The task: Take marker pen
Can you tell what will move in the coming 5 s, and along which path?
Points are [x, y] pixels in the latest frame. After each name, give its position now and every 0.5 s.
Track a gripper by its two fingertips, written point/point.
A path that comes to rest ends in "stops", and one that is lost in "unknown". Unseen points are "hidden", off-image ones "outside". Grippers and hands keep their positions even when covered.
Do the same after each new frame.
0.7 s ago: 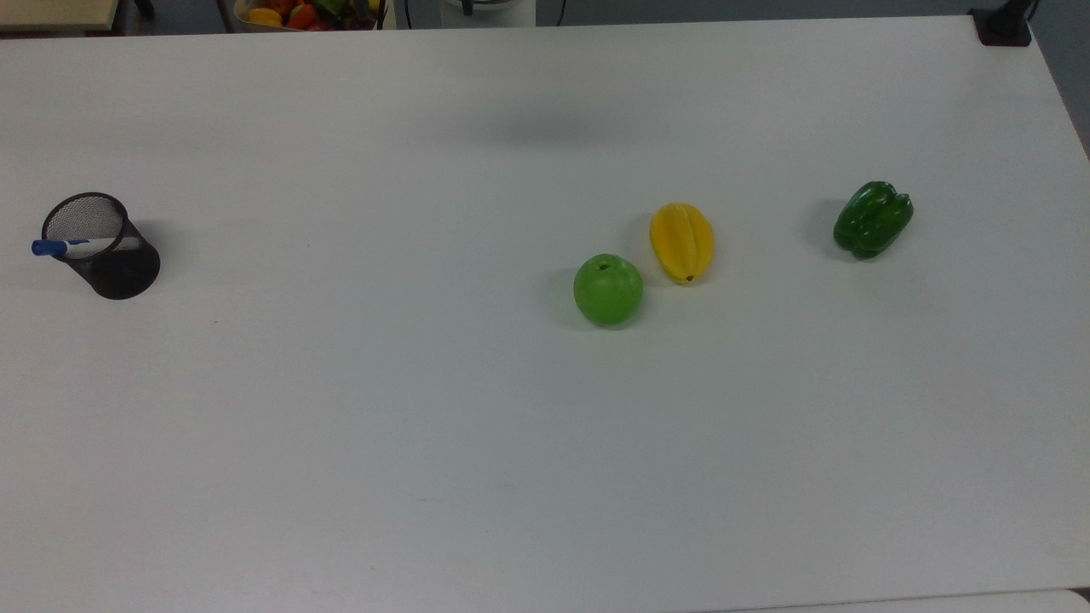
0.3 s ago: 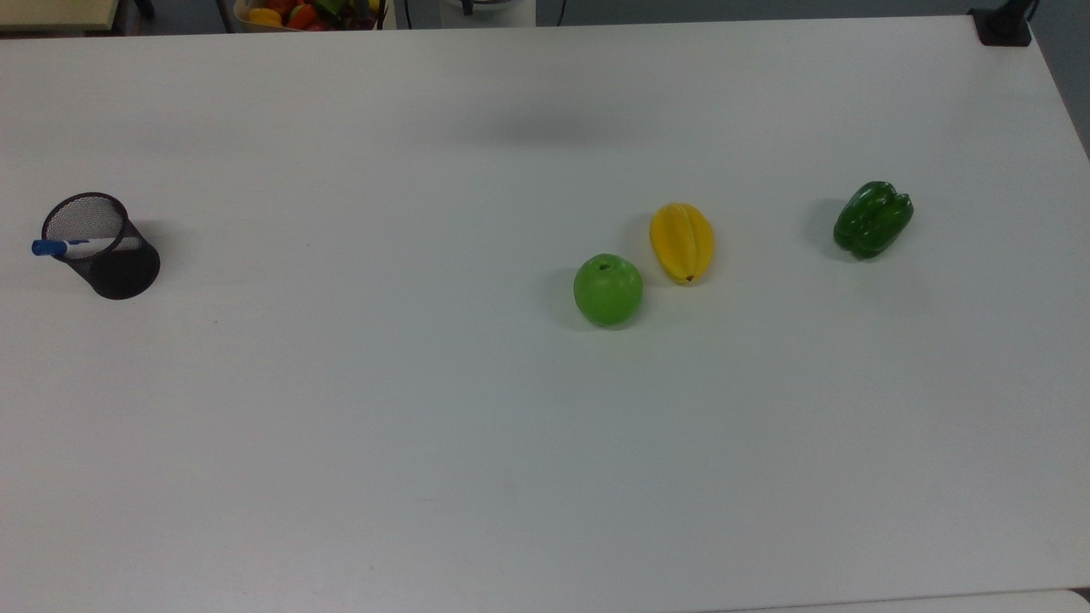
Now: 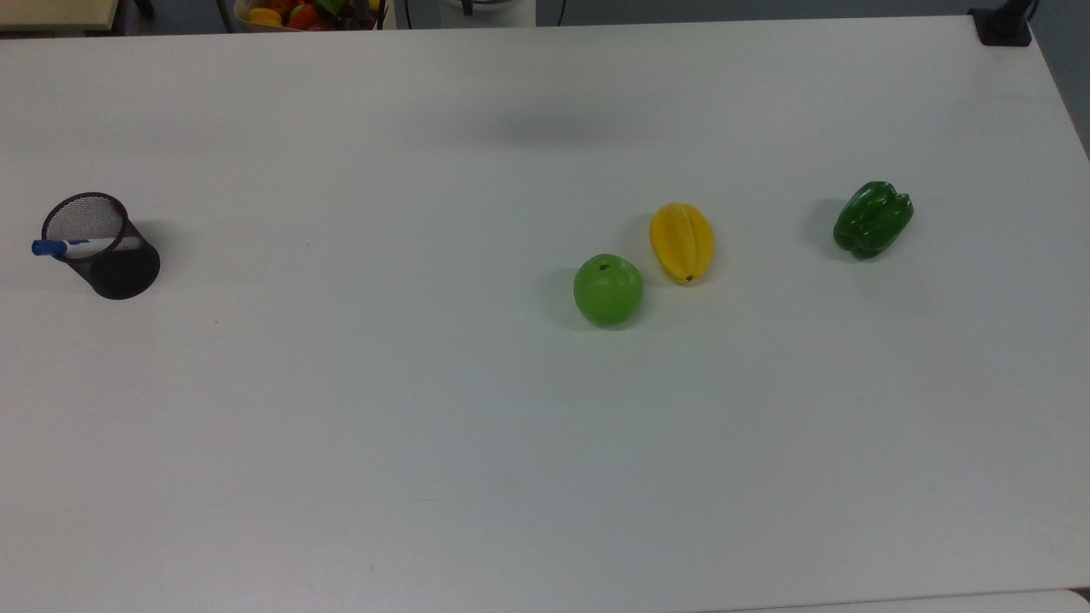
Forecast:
white marker pen with blue cap: [87, 247] [87, 247] [87, 247] [87, 247] [87, 247] [87, 247] [87, 247] [81, 244] [59, 230] [33, 174] [104, 82]
gripper: [372, 11]/[466, 5] outside [134, 3]/[231, 22] [1, 89]/[82, 127] outside/[38, 214] [2, 218]/[58, 262] [17, 254]/[52, 281] [21, 264]/[32, 273] [15, 262]/[26, 270] outside [5, 67]/[17, 73]

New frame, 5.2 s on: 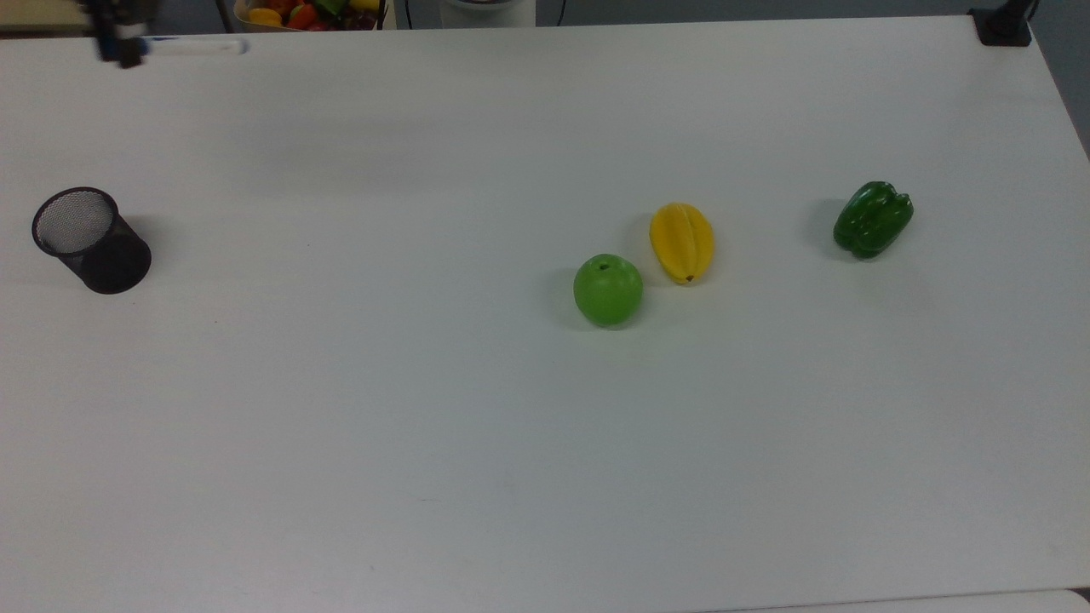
white marker pen with blue cap: [174, 48] [355, 65] [437, 117] [465, 179] [511, 207] [523, 212] [529, 214] [538, 213] stops
gripper: [124, 56]/[137, 60] [365, 95]/[381, 95] [454, 172]/[468, 170] [470, 236]/[483, 234] [514, 263]/[527, 261] [528, 265]/[541, 263] [509, 266]/[558, 259] [493, 245]/[564, 235] [449, 108]/[532, 102] outside outside

